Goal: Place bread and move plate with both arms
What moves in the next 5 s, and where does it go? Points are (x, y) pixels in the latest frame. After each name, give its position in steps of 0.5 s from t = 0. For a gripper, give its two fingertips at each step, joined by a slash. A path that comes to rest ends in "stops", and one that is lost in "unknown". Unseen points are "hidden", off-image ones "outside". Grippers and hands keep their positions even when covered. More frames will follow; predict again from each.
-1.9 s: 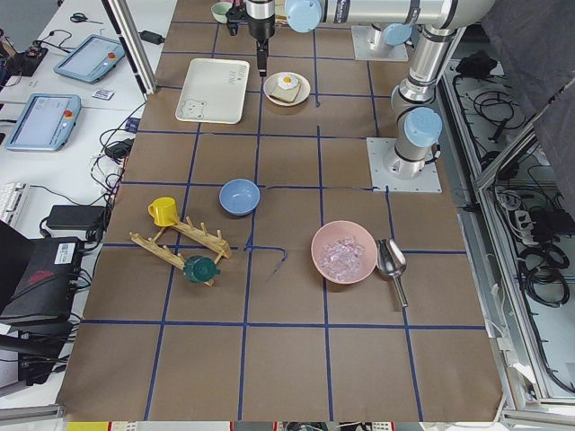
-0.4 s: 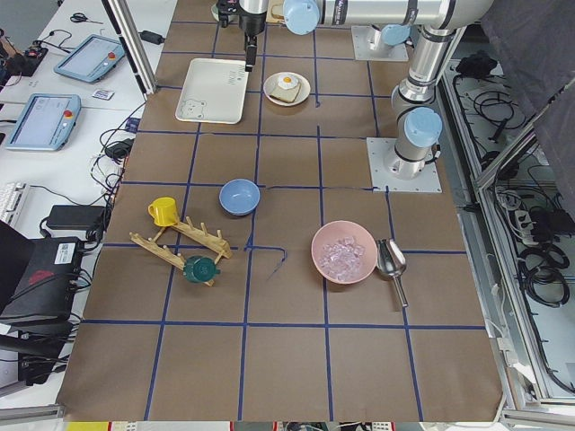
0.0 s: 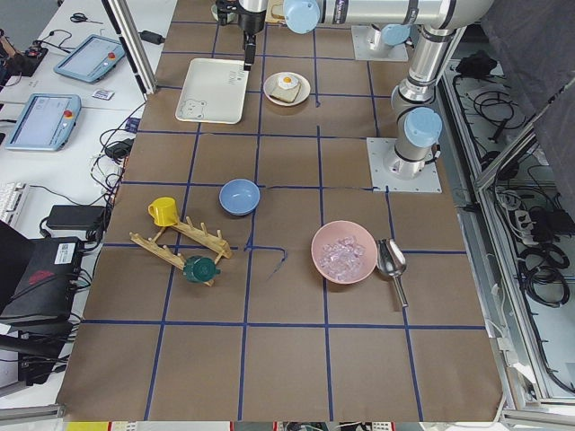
robot's left gripper: (247, 71)/(245, 52) (247, 74)/(246, 55) (250, 79)/(249, 61) (254, 80)/(253, 62) (255, 82)/(253, 64) (250, 84)/(250, 67) (259, 81)/(261, 64) (261, 78)/(262, 60) (265, 73)/(266, 55) (268, 70)/(270, 53) (271, 74)/(273, 57)
robot's right gripper: outside outside outside outside outside outside outside (284, 5)/(287, 1) (285, 8)/(287, 4) (286, 8)/(287, 7) (287, 3)/(287, 2)

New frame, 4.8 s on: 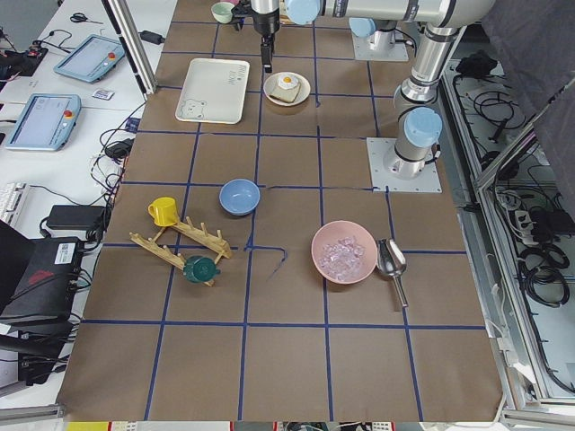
plain bread slice: hidden hidden hidden hidden (266, 53) (278, 74) (282, 80) stops
robot's left gripper: (270, 75)/(272, 58) (275, 64)/(276, 46) (278, 58)/(279, 41) (275, 57)/(277, 39) (275, 58)/(276, 41) (275, 57)/(276, 41) (276, 58)/(277, 41) (276, 59)/(277, 43) (276, 60)/(277, 43) (276, 62)/(277, 44) (282, 75)/(278, 59)
robot's right gripper: (287, 5)/(287, 5) outside outside (264, 14)/(264, 14) (269, 56)/(269, 56) (281, 74)/(281, 74) (288, 77)/(288, 77) (286, 76)/(286, 76) (283, 72)/(284, 70) (278, 63)/(281, 59) (261, 23)/(264, 15)

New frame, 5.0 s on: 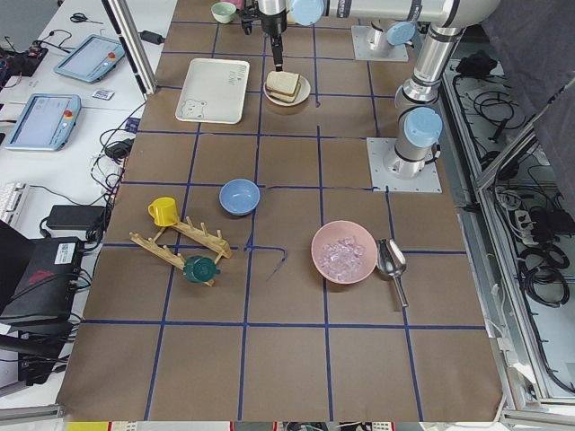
plain bread slice: (282, 82) (282, 82) (282, 82) (282, 82) (279, 80) (265, 73) (250, 66) (237, 63) (228, 70) (219, 76) (213, 81)
round cream plate: (287, 89) (287, 89) (287, 89) (287, 89) (284, 87) (269, 80) (255, 73) (242, 69) (233, 76) (223, 83) (217, 88)
bread slice with fried egg: (286, 88) (286, 88) (286, 88) (286, 88) (283, 87) (268, 80) (253, 72) (240, 69) (231, 76) (222, 83) (216, 88)
robot's left gripper: (282, 74)/(278, 58) (297, 90)/(289, 77) (304, 106)/(294, 93) (303, 108)/(296, 98) (300, 104)/(299, 102) (291, 99)/(290, 98) (272, 92)/(272, 92) (249, 83)/(248, 82) (230, 90)/(230, 89) (228, 99)/(227, 98) (230, 100)/(226, 92)
robot's right gripper: (262, 26)/(265, 18) outside outside stops

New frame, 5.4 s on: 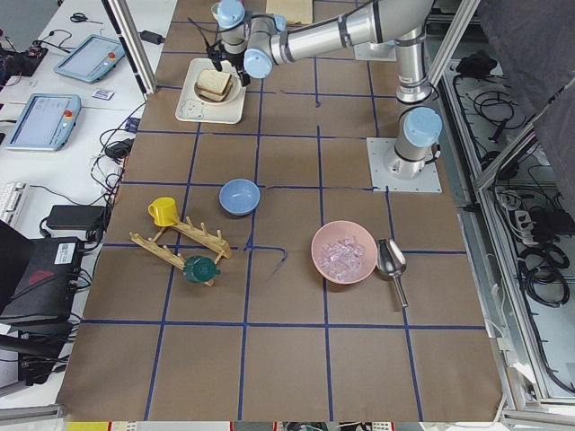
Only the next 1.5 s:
robot's left gripper: (245, 84)/(235, 66) (277, 53)/(268, 33) (288, 54)/(290, 36) (286, 55)/(291, 38)

